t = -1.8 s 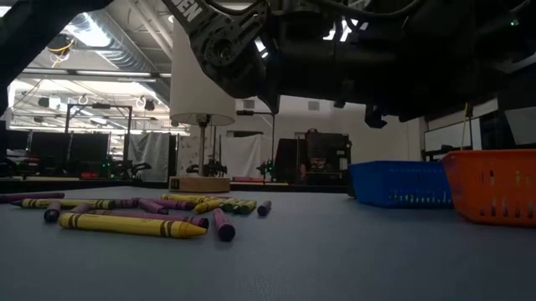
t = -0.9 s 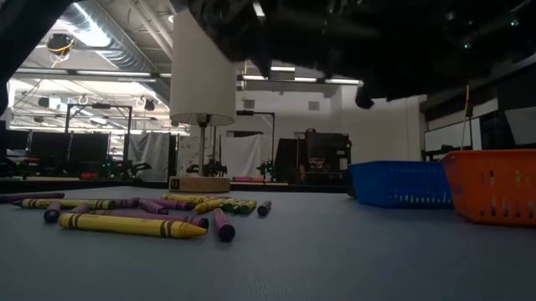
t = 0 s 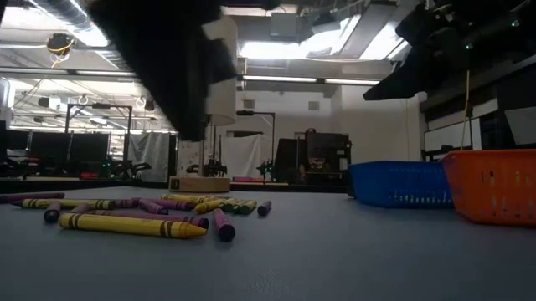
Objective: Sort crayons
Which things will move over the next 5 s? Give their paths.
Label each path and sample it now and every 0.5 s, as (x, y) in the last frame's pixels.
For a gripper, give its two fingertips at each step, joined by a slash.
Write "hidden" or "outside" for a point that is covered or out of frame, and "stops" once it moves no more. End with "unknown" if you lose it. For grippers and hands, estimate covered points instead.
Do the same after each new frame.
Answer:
yellow crayon: (132, 225) (132, 224) (128, 223) (137, 220) (261, 147) (315, 113) (344, 93) (373, 73) (378, 67) (378, 67) (374, 70)
robot's left gripper: (188, 143)/(179, 139) (95, 219)/(80, 223) (87, 237)/(79, 239) (90, 233)/(88, 234) (223, 154)/(223, 153) (327, 120)/(328, 120) (358, 98)/(359, 98) (362, 91)/(363, 91) (367, 83)/(368, 83) stops
robot's right gripper: (370, 89)/(367, 93) (370, 89)/(367, 93) (370, 89)/(367, 93) (370, 89)/(367, 93) (376, 80)/(370, 87) (386, 71)/(377, 81) (387, 71)/(377, 81) (389, 76)/(380, 86) (379, 53)/(371, 64) (377, 51)/(371, 59) (371, 58)/(370, 60)

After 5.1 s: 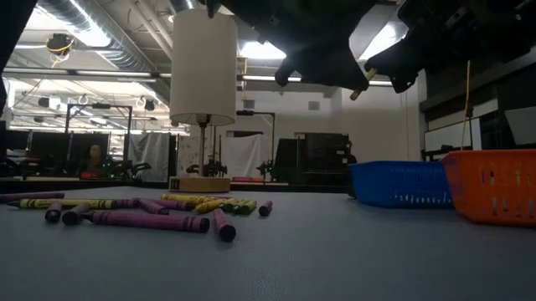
yellow crayon: (374, 71) (384, 111) (394, 150) hidden hidden hidden hidden hidden hidden hidden hidden
purple crayon: (223, 225) (223, 225) (223, 225) (223, 225) (223, 225) (223, 225) (222, 225) (221, 225) (219, 225) (214, 225) (205, 225)
robot's left gripper: (364, 85)/(366, 84) (350, 95)/(362, 91) (348, 97)/(361, 94) (343, 106)/(355, 103) (332, 127)/(342, 118) (252, 153)/(267, 142) (217, 163)/(240, 153) (211, 168)/(237, 159) (201, 212)/(228, 205) (200, 231)/(227, 226) (198, 232)/(224, 228)
robot's right gripper: (370, 59)/(368, 62) (373, 105)/(373, 106) (393, 131)/(393, 130) (393, 129)/(395, 127) (392, 129)/(395, 125) (392, 131)/(394, 128) stops

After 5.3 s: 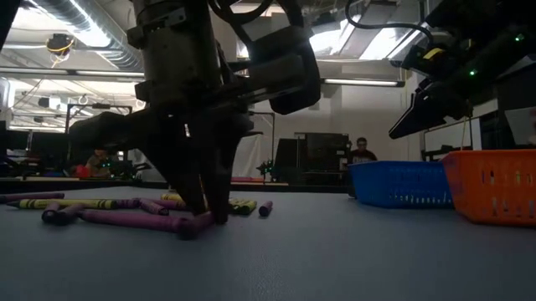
purple crayon: (199, 225) (208, 224) (325, 169) (414, 100) (443, 52) (459, 71) (462, 102) (465, 119) (467, 128) hidden hidden
purple crayon: (135, 220) (119, 219) (112, 220) stops
purple crayon: (70, 214) (48, 215) (38, 215) stops
purple crayon: (51, 212) (24, 212) (9, 213) stops
robot's left gripper: (202, 232)/(212, 231) (213, 231)/(215, 231) (326, 192)/(328, 191) (432, 74)/(433, 73) (446, 30)/(448, 29) (467, 43)/(469, 41) (467, 80)/(471, 77) (471, 84)/(474, 81) (465, 95)/(479, 84) (456, 105)/(479, 89) (407, 8)/outside

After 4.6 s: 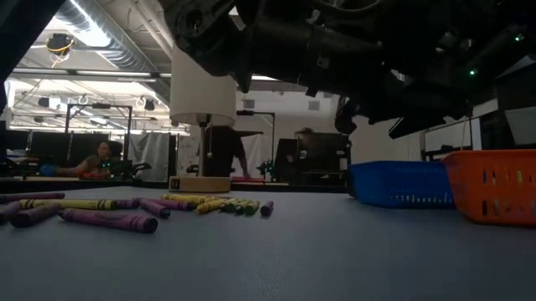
robot's left gripper: (454, 98)/(476, 82) outside (232, 62)/(237, 58) (190, 144)/(191, 145) (188, 181)/(185, 181) (188, 192)/(184, 194) (186, 195)/(181, 196) (187, 195)/(182, 196) (186, 195)/(182, 196) (181, 205)/(177, 207) (182, 206)/(180, 206)

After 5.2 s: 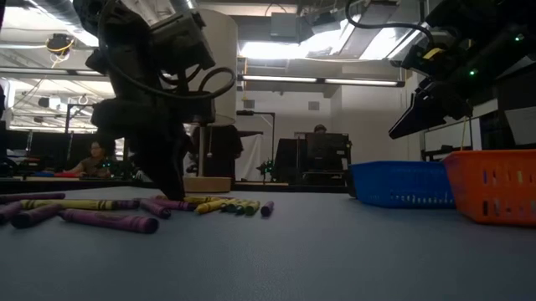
yellow crayon: (191, 199) (243, 159) (288, 140) (332, 121) (374, 126) hidden hidden hidden hidden hidden hidden
robot's left gripper: (183, 205)/(182, 205) (240, 162)/(240, 162) (303, 86)/(303, 86) (327, 106)/(328, 106) (375, 127)/(376, 127) (370, 135)/(378, 133) (373, 115)/(382, 113) (351, 71)/(357, 69) outside (239, 42)/(243, 36) (219, 75)/(223, 70)
robot's right gripper: (392, 132)/(393, 130) (392, 132)/(392, 130) (380, 116)/(380, 117) (370, 55)/(363, 67) (370, 52)/(362, 64) (370, 53)/(363, 65) (370, 54)/(363, 66) (377, 38)/(366, 52) (353, 43)/(341, 56) (305, 109)/(295, 112) (276, 175)/(264, 171)

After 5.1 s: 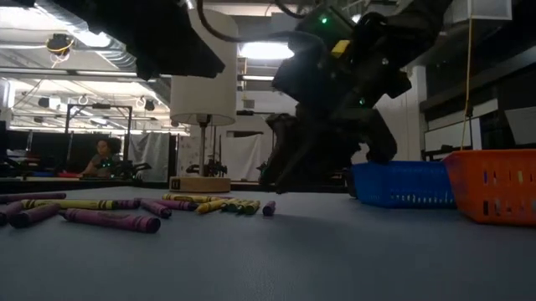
purple crayon: (269, 208) (271, 208) (267, 208) (263, 208) (263, 202) (285, 175) (358, 138) (461, 133) hidden hidden hidden
green crayon: (242, 207) (242, 207) (239, 206) (236, 205) (229, 205) stops
yellow crayon: (210, 206) (210, 206) (208, 206) (206, 206) (199, 205) stops
robot's left gripper: (220, 74)/(224, 68) (221, 71)/(226, 65) (221, 72)/(226, 65) (221, 72)/(226, 65) (221, 72)/(226, 66) (221, 73)/(225, 66) (220, 75)/(224, 69) (219, 77)/(222, 71) (218, 80)/(221, 74) (218, 80)/(221, 74) (234, 91)/(239, 80)
robot's right gripper: (274, 182)/(261, 177) (275, 205)/(261, 197) (285, 214)/(270, 206) (284, 214)/(276, 210) (281, 211)/(279, 210) (292, 166)/(290, 166) (395, 135)/(393, 137) (472, 104)/(469, 107) outside outside outside

